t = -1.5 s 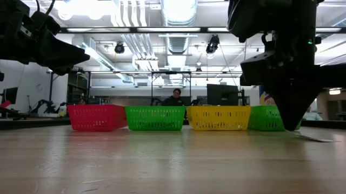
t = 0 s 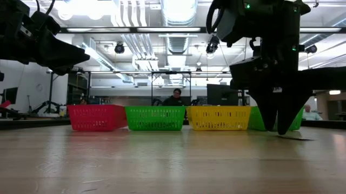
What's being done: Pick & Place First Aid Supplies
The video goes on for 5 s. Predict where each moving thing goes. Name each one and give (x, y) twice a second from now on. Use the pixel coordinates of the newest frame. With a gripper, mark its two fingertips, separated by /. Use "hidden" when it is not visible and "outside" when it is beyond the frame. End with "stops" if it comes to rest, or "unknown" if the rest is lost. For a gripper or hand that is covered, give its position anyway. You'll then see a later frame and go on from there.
flat white packet: (292, 138) (281, 135) (279, 135) (272, 133) (265, 132) stops
robot's right gripper: (281, 135)/(271, 132) (277, 144)/(267, 141) (276, 146)/(272, 144) (270, 143)/(270, 143) (257, 115)/(257, 115) (248, 100)/(247, 100) (264, 105)/(263, 106) (265, 118)/(269, 118) (253, 134)/(264, 134) (255, 141)/(267, 140) (260, 141)/(267, 141)

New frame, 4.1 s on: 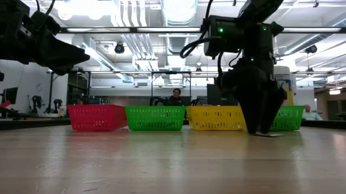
robot's right gripper: (252, 137)/(264, 136) (256, 141)/(268, 140) (261, 142)/(267, 141) (260, 139)/(265, 138) (258, 130)/(263, 129) (283, 121)/(281, 123) (273, 122)/(263, 120) (276, 129)/(263, 127) (279, 150)/(265, 145) (281, 151)/(270, 147) (276, 141)/(269, 140)

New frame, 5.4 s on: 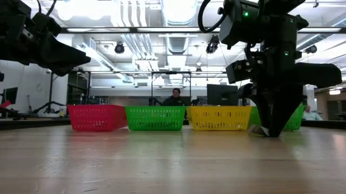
flat white packet: (258, 130) (239, 110) (220, 89) (204, 73) hidden hidden hidden hidden hidden hidden hidden
robot's right gripper: (274, 140)/(270, 139) (272, 126)/(267, 126) (234, 81)/(232, 82) (211, 83)/(210, 83) (220, 116)/(219, 115) (218, 117)/(215, 114) (221, 105)/(216, 103) (244, 92)/(241, 90) (279, 95)/(271, 92) outside/(328, 94) outside

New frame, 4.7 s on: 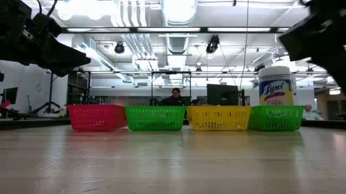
tan bandage packet: hidden hidden hidden hidden hidden hidden hidden hidden (281, 72) (257, 63) (231, 70)
robot's right gripper: outside outside outside outside outside outside outside outside (334, 100)/(334, 99) (253, 43)/(253, 43) (221, 58)/(221, 58)

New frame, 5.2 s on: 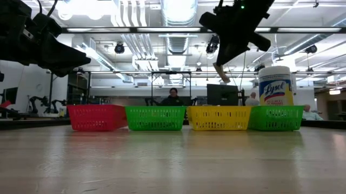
tan bandage packet: (221, 73) (218, 91) (219, 106) hidden hidden hidden hidden hidden hidden hidden hidden
robot's right gripper: (217, 64)/(217, 64) (213, 81)/(213, 81) (214, 98)/(214, 98) (216, 107)/(216, 107) (213, 106)/(217, 104) (215, 93)/(219, 93) (291, 90)/(287, 89) outside outside outside outside

